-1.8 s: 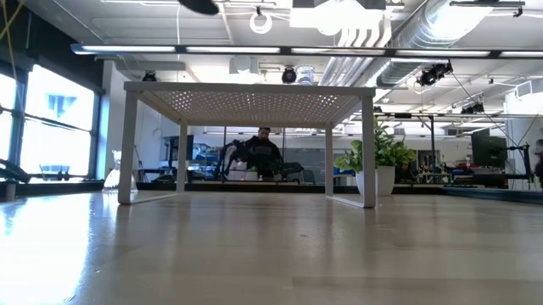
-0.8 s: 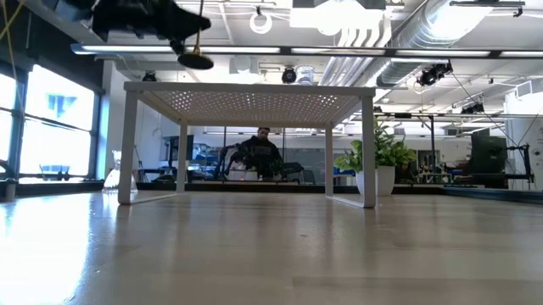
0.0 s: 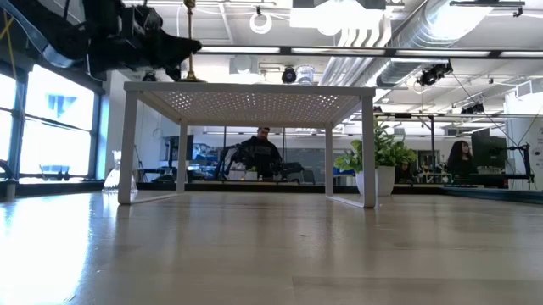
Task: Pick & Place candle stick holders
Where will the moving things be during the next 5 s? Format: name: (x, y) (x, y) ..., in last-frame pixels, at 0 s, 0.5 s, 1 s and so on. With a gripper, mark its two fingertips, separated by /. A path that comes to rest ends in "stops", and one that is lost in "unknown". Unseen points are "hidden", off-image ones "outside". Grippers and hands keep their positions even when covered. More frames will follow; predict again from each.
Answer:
brass candlestick holder: (190, 39) (196, 47) (198, 50) (200, 54) stops
robot's left gripper: (197, 40)/(196, 40) (203, 52)/(203, 52) (205, 60)/(205, 60) (208, 68)/(207, 68) (208, 69)/(206, 67) (208, 69)/(206, 67) (210, 70)/(205, 62) (204, 51)/(198, 43) (194, 60)/(190, 52) (182, 50)/(178, 41) (163, 36)/(161, 25)

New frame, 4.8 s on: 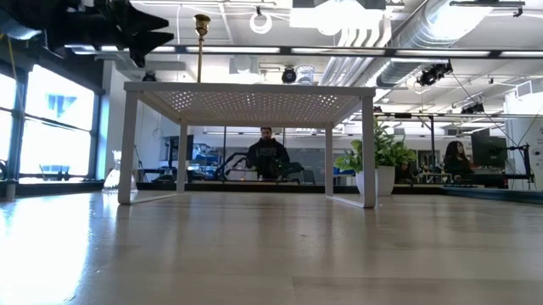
robot's left gripper: (171, 32)/(166, 21) (127, 40)/(132, 34) (116, 54)/(122, 51) (113, 71)/(115, 70) (122, 80)/(126, 77) (126, 98)/(131, 96) (122, 105)/(126, 103) (115, 118)/(120, 116) (117, 130)/(122, 128) (119, 142)/(125, 140) (121, 150)/(127, 149)

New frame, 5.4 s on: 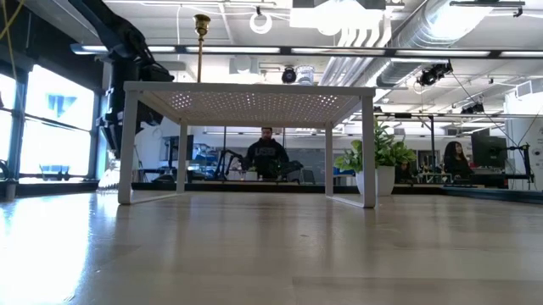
clear glass candle holder: (115, 172) (110, 170) (105, 169) (100, 165) (99, 147) (100, 117) (101, 87) (113, 54) (121, 26) hidden hidden
robot's left gripper: (120, 154)/(125, 154) (119, 154)/(120, 154) (116, 149)/(116, 149) (108, 144)/(108, 145) (103, 124)/(103, 124) (97, 98)/(97, 98) (88, 71)/(89, 71) (103, 34)/(103, 34) outside outside outside

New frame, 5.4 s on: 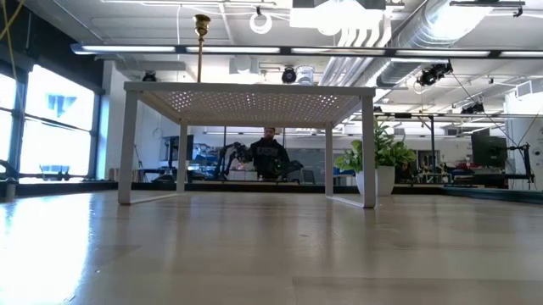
clear glass candle holder: hidden hidden hidden hidden hidden hidden hidden (212, 2) (218, 1) (221, 2) (224, 1)

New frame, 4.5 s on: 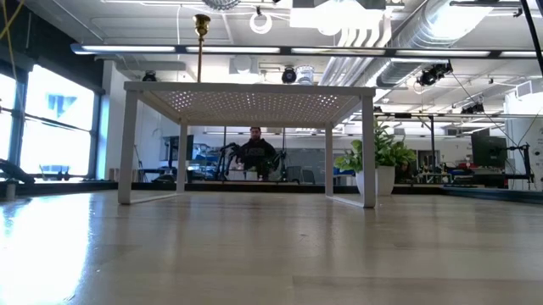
clear glass candle holder: (221, 2) (224, 1) (229, 7) (250, 15) (277, 16) hidden hidden hidden hidden hidden hidden
robot's right gripper: outside outside outside outside outside/(252, 6) outside outside outside outside outside outside

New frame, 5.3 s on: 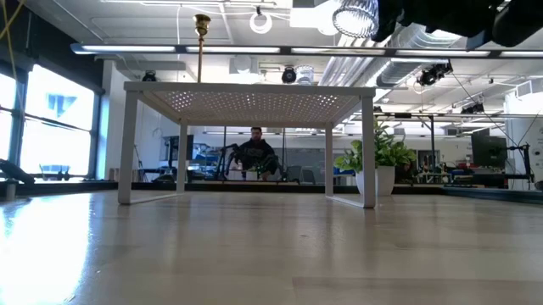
clear glass candle holder: (357, 10) (336, 28) (314, 46) (317, 56) (316, 63) (312, 70) (310, 76) stops
robot's right gripper: outside outside/(315, 3) (305, 20)/(300, 28) (309, 33)/(304, 40) (300, 53)/(297, 59) (297, 62)/(295, 68) (297, 66)/(295, 72) (298, 67)/(296, 73) (298, 69)/(297, 74) stops

